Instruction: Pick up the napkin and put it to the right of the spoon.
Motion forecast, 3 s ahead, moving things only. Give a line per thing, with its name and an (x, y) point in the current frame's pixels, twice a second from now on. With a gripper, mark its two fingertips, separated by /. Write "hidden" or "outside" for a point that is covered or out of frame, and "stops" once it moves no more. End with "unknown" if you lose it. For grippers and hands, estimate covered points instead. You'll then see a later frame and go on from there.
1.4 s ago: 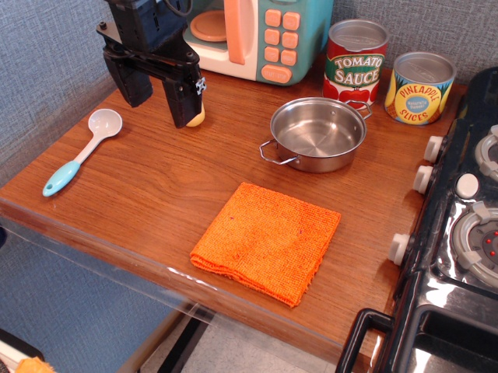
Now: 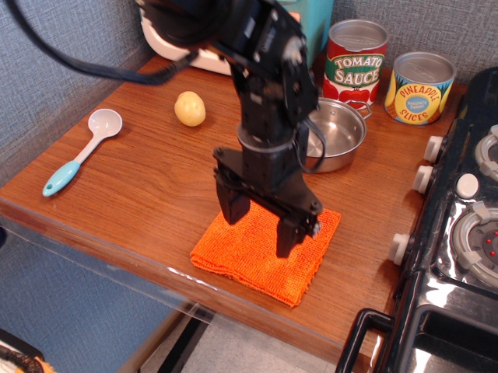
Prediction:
orange cloth napkin: (267, 242) (268, 238) (268, 229) (186, 206) (142, 204) stops
black robot gripper: (236, 221)/(285, 255) (240, 232)/(290, 260) (242, 221)/(285, 250) (162, 200)/(201, 225) (117, 195)/(156, 218) (107, 170)/(149, 194) (102, 155)/(146, 180)

